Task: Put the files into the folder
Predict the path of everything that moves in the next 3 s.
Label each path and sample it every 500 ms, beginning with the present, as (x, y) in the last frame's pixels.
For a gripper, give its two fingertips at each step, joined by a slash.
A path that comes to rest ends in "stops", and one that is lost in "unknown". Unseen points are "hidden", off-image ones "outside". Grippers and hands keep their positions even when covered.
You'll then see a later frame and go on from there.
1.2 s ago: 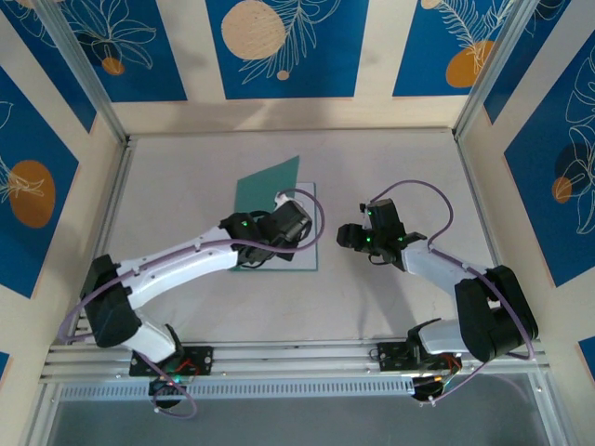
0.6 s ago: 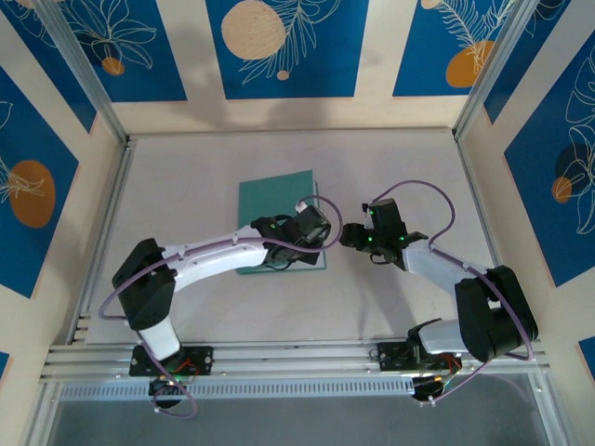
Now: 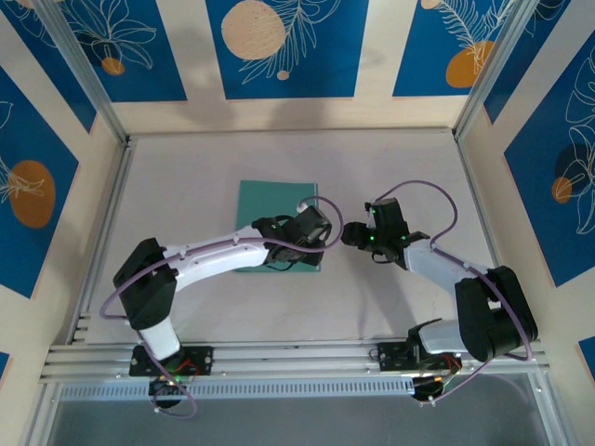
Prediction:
robot's left gripper: (306, 247)/(318, 251) (284, 222)/(314, 230) (194, 209)/(230, 211) (152, 225)/(187, 218) (165, 218)/(199, 215) (172, 220)/(205, 219) (172, 212)/(205, 211)
robot's right gripper: (345, 233)/(360, 236) (348, 228)/(364, 231) (373, 214)/(401, 224) (391, 212)/(423, 220) (385, 207)/(417, 210) (379, 208)/(409, 208) (377, 208)/(407, 208)

